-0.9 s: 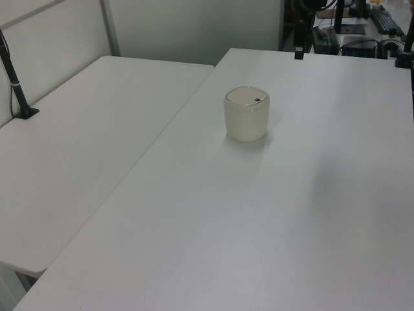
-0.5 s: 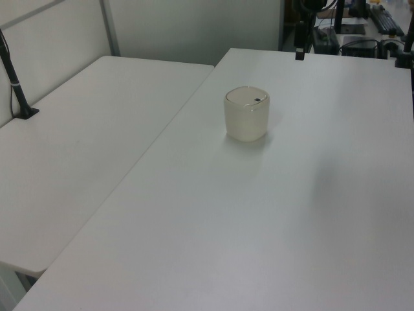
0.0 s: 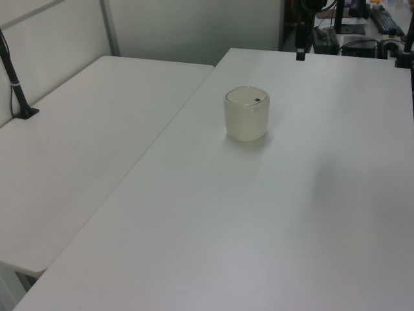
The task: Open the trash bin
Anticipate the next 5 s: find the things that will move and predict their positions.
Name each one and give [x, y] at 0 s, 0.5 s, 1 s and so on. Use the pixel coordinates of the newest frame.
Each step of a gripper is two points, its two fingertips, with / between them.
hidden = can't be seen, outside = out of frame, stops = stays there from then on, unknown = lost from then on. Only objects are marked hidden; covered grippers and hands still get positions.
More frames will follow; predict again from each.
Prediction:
cream trash bin lid: [246, 96] [246, 96] [246, 96] [246, 96] [246, 96] [246, 96] [246, 96] [243, 88] [236, 78] stops
gripper: [307, 47]/[301, 61] [303, 60]/[302, 62] [277, 67]/[276, 69] [257, 86]/[257, 86] [254, 97]/[254, 97] [255, 100]/[255, 100] [255, 100]/[255, 101] [258, 84]/[258, 84] [288, 64]/[288, 64] [298, 60]/[297, 64] [302, 46]/[297, 61]

